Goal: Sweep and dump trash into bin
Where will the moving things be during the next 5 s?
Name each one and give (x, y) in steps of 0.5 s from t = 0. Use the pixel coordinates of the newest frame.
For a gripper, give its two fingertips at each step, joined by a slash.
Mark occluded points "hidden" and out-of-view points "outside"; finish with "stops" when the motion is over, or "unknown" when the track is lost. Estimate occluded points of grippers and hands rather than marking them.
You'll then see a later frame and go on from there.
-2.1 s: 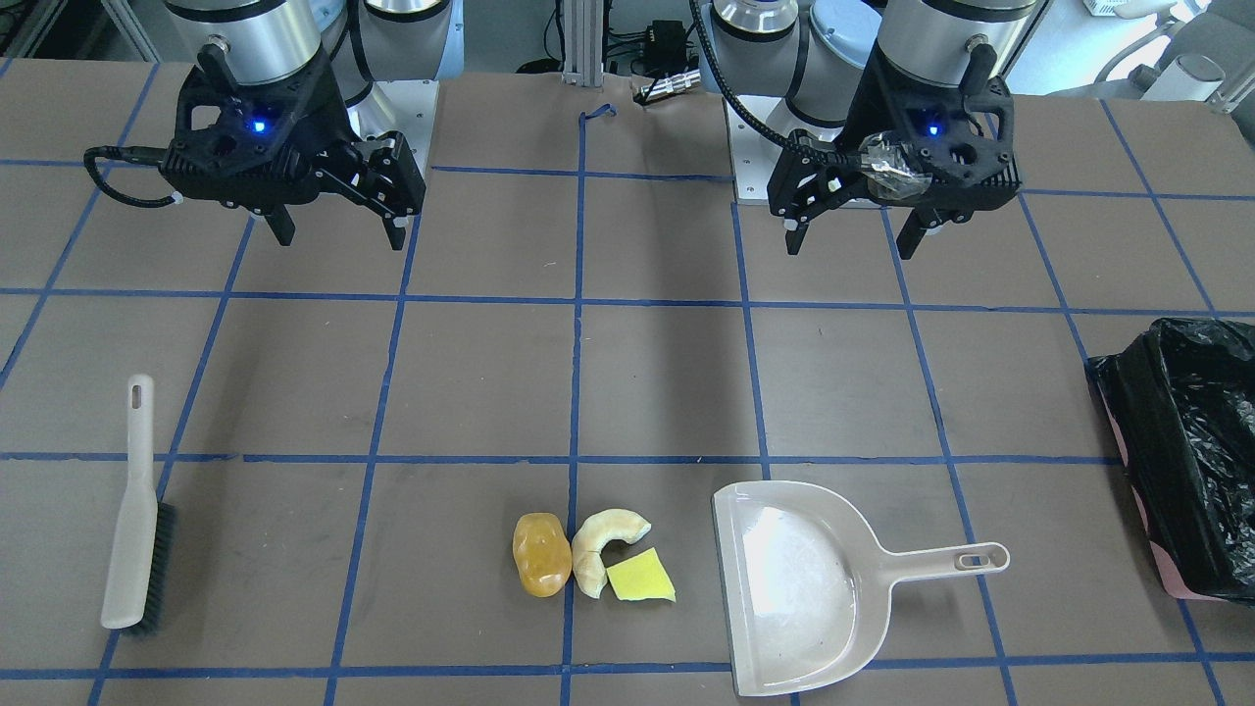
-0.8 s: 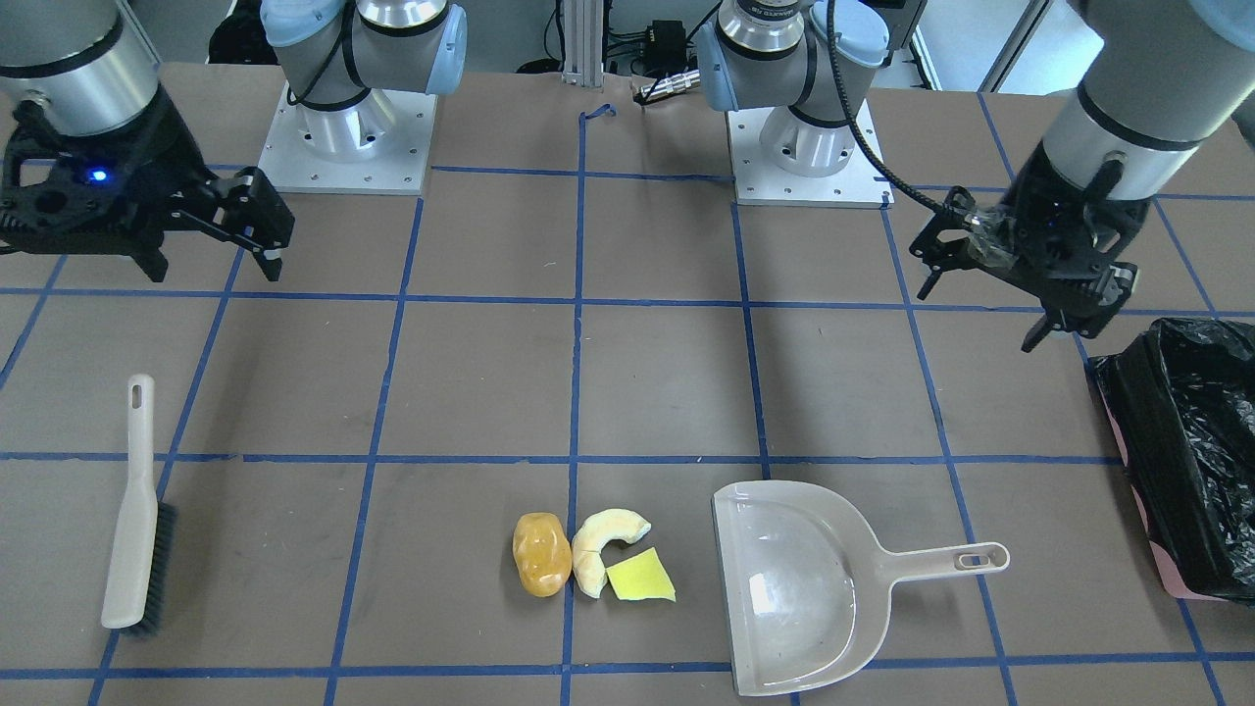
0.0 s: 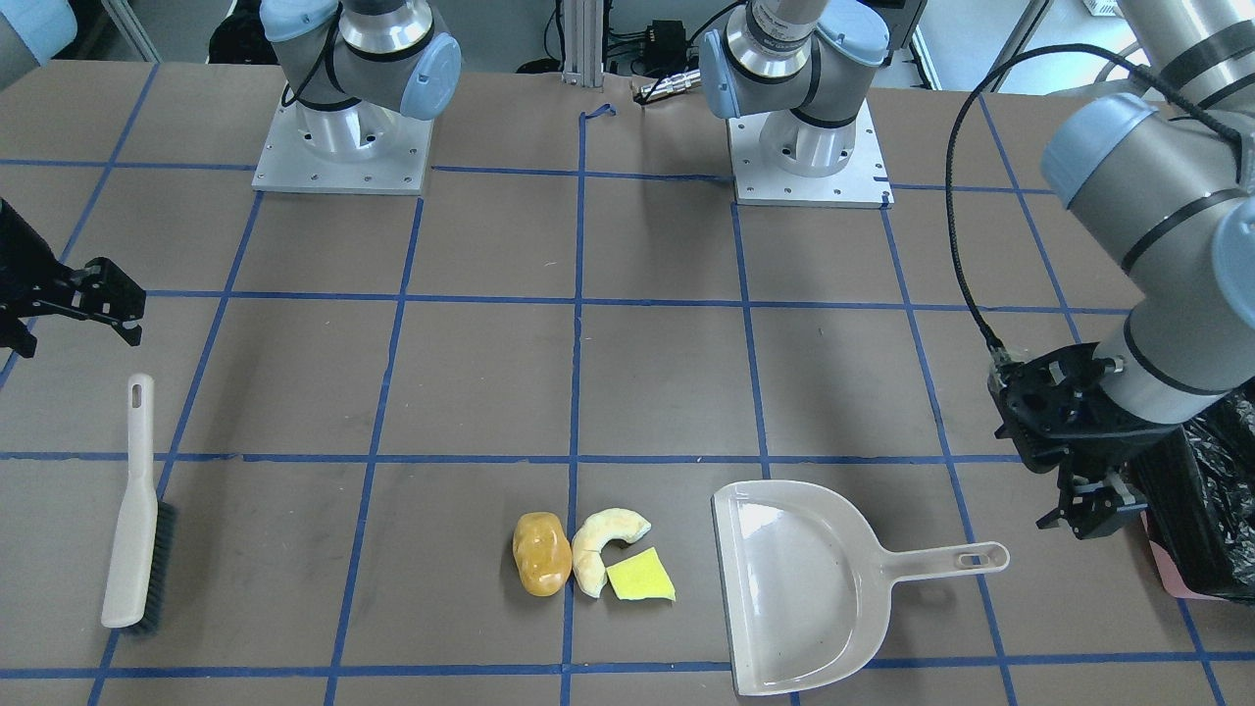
white hand brush: (135, 522) (135, 522) (135, 522) (135, 522) (137, 524) (142, 530) (147, 537) (232, 544) (321, 546) (383, 531) (445, 516)
robot's left gripper: (1044, 521)/(1003, 439) (1013, 559)/(989, 480) (995, 582)/(974, 508) (982, 592)/(961, 514) (977, 603)/(955, 521) (968, 607)/(947, 526) (961, 607)/(941, 526) (950, 597)/(935, 529) (935, 571)/(929, 542) stops
robot's right gripper: (135, 340)/(37, 350) (143, 384)/(53, 396) (159, 414)/(74, 434) (177, 422)/(98, 443) (177, 429)/(120, 445) (158, 433)/(135, 439) (170, 444)/(147, 447) (263, 466)/(240, 467) (359, 455)/(337, 455) (423, 444)/(401, 443) (482, 429)/(461, 427)

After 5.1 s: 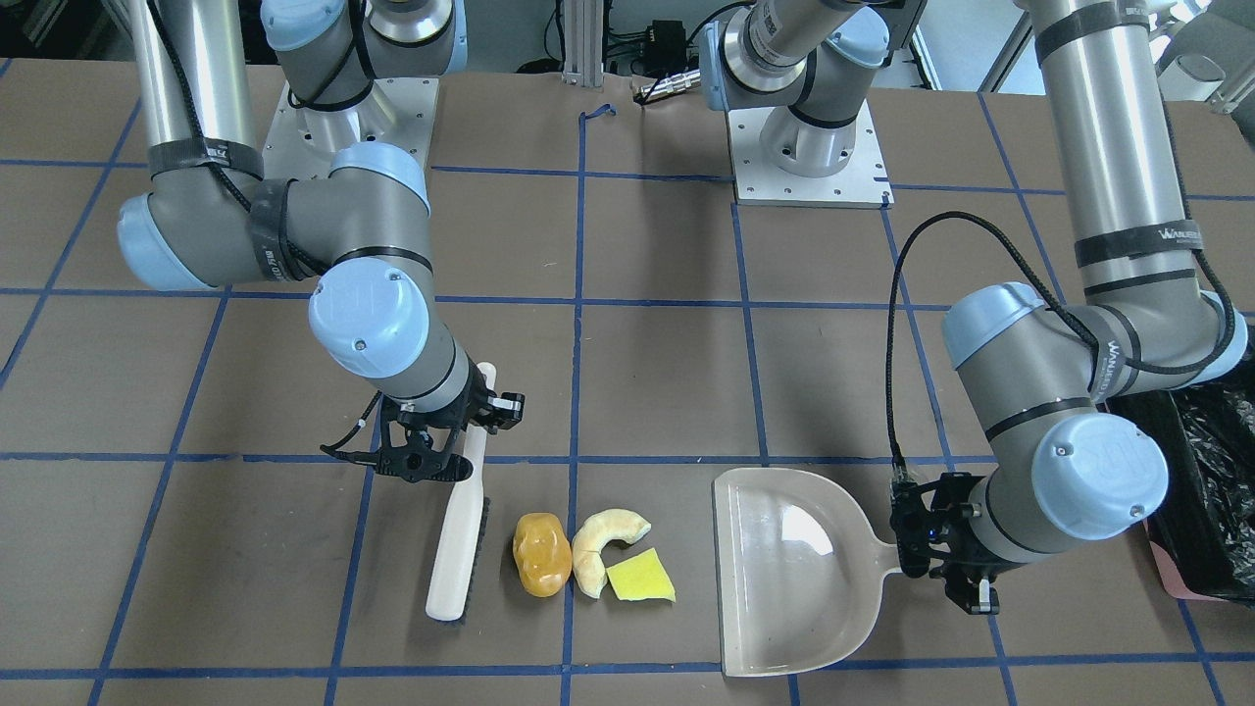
white hand brush: (463, 512) (509, 512) (581, 513) (656, 513) (720, 507) (766, 490) (717, 505) (647, 557) (620, 589) (610, 607) (655, 555)
orange-brown potato-like lump: (541, 553) (554, 557) (614, 586) (681, 619) (721, 639) stops
pale curved pastry piece: (602, 543) (609, 545) (636, 544) (665, 542) (682, 542) stops
yellow sponge piece: (641, 577) (655, 578) (690, 578) (728, 577) (753, 577) stops
robot's right gripper: (495, 426)/(474, 424) (542, 424)/(522, 421) (623, 440)/(602, 436) (688, 433)/(668, 429) (754, 421)/(733, 418) (793, 397)/(772, 395) (757, 402)/(735, 398) (674, 461)/(651, 457) (637, 500)/(615, 499) (625, 504)/(603, 503) (662, 465)/(641, 466)

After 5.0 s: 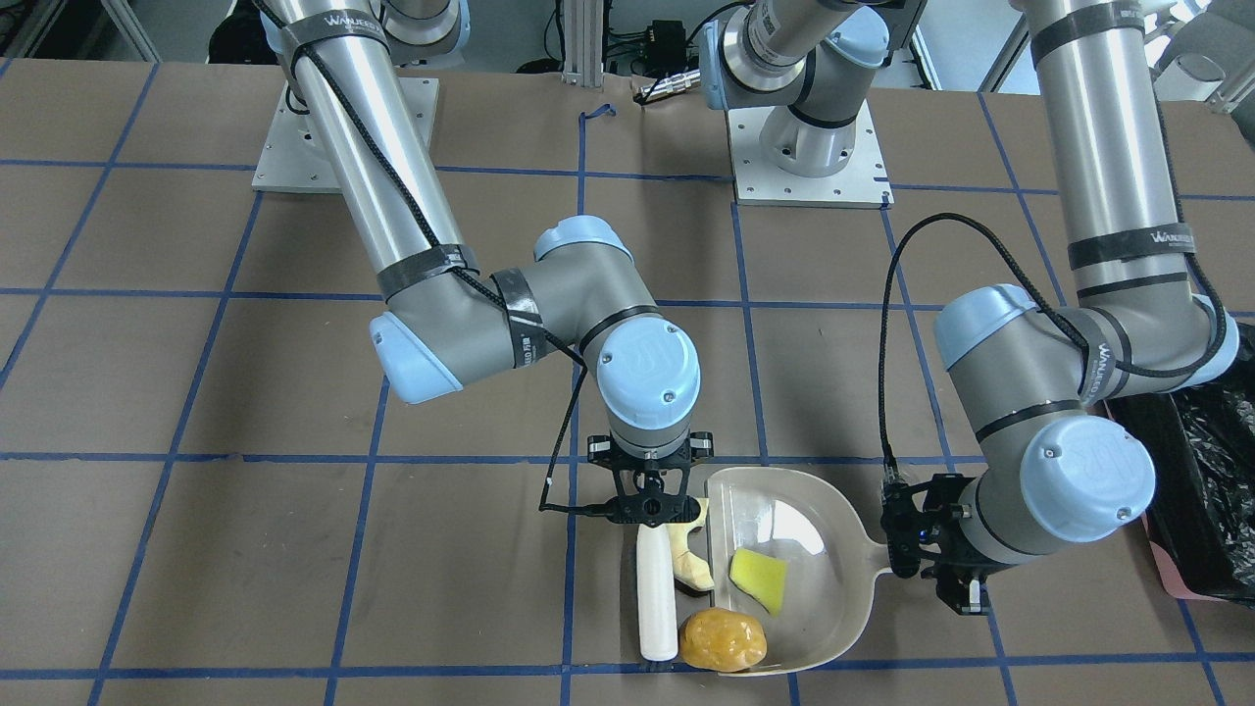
white hand brush: (655, 555) (675, 540) (695, 526) (715, 511) (565, 491) (420, 480) (314, 495) (209, 509) (154, 518) stops
white dustpan: (810, 569) (810, 569) (810, 569) (810, 569) (831, 579) (887, 566) (1032, 492) (1177, 418) (1251, 380) hidden hidden
orange-brown potato-like lump: (722, 639) (749, 630) (775, 620) (802, 610) (834, 620) (857, 628) hidden hidden hidden hidden hidden
pale curved pastry piece: (686, 543) (718, 535) (750, 527) (782, 518) (805, 525) (863, 513) (1016, 447) (1169, 381) (1247, 347) hidden hidden
yellow sponge piece: (759, 578) (772, 572) (786, 566) (799, 559) (825, 568) (845, 575) hidden hidden hidden hidden hidden
robot's left gripper: (927, 573)/(922, 544) (926, 573)/(921, 544) (926, 573)/(921, 544) (925, 573)/(921, 544) (938, 575)/(932, 546) (996, 578)/(987, 548) (1170, 534)/(1158, 504) outside outside outside outside
robot's right gripper: (662, 465)/(642, 465) (703, 437)/(683, 438) (748, 420)/(727, 422) (724, 417)/(702, 418) (622, 411)/(599, 409) (438, 377)/(414, 376) (280, 419)/(256, 417) (207, 430)/(184, 430) (193, 431)/(170, 432) (190, 435)/(168, 435) (188, 441)/(166, 441)

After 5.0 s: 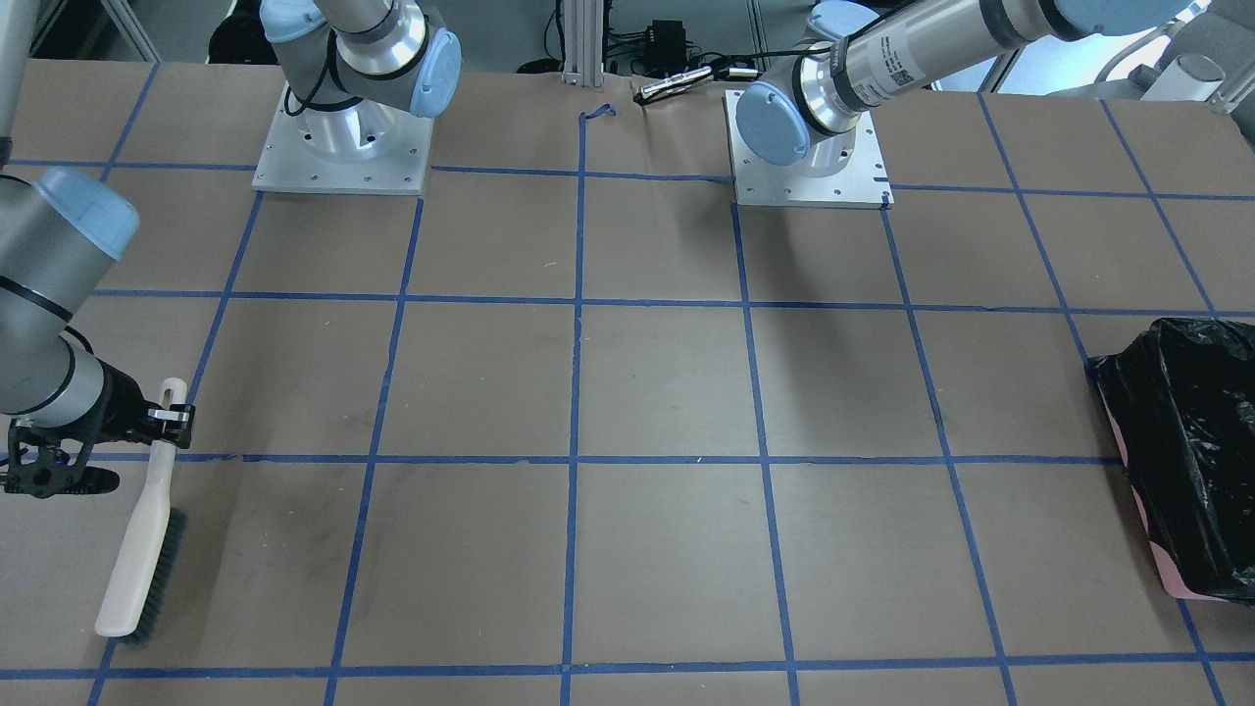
white dustpan: hidden hidden hidden hidden hidden hidden hidden hidden (1173, 440) (1010, 472) (880, 502)
robot's left gripper: outside outside outside outside outside outside outside outside outside (1212, 479)/(1200, 446) (997, 508)/(991, 477)
robot's right gripper: (188, 441)/(166, 441) (192, 443)/(151, 442) (169, 416)/(84, 411) (180, 350)/(92, 338) (213, 320)/(111, 312) (306, 296)/(203, 296) (353, 280)/(250, 287) (349, 258)/(247, 264) (350, 250)/(248, 255) stops

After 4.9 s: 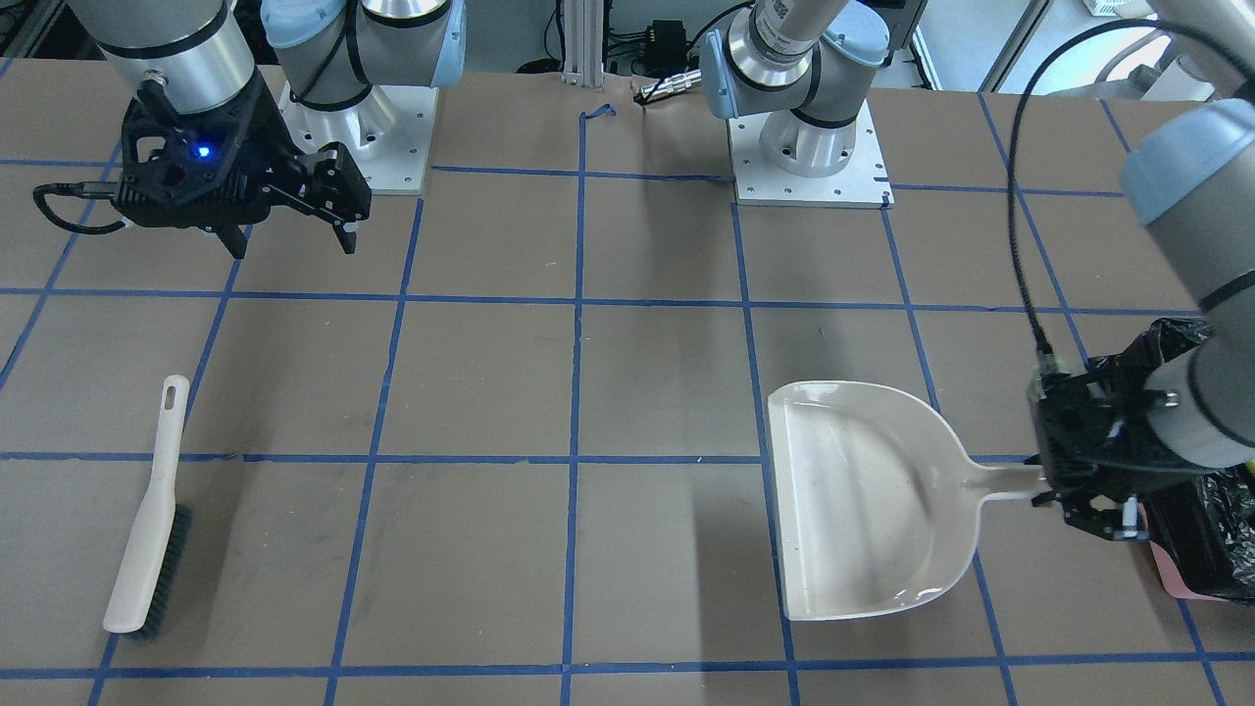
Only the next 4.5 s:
white dustpan: (890, 496) (852, 516) (815, 536) (806, 542) (798, 548) stops
robot's left gripper: (1038, 501)/(1030, 468) (948, 521)/(942, 492) (939, 534)/(933, 505) (930, 541)/(924, 513) (916, 549)/(911, 521) (894, 548)/(886, 507) (871, 504)/(853, 453) (835, 433)/(789, 367) (869, 309)/(785, 259) (880, 209)/(785, 185)

